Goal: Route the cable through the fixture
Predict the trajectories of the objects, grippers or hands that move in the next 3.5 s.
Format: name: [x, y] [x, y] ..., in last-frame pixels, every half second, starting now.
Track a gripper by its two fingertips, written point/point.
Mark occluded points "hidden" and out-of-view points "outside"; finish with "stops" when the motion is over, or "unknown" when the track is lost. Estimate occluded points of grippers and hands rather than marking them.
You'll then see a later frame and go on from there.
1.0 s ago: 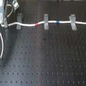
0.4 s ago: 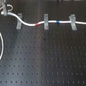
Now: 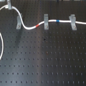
white cable with colored bands: [39, 24] [41, 26] [41, 25] [41, 25] [41, 24] [41, 24] stops
robot gripper: [10, 9]/[10, 7] [16, 12]/[16, 9] [17, 13]/[17, 10] [16, 13]/[16, 11] [16, 13]/[16, 11] [16, 15]/[16, 13] [15, 17]/[15, 14] [15, 18]/[15, 16]

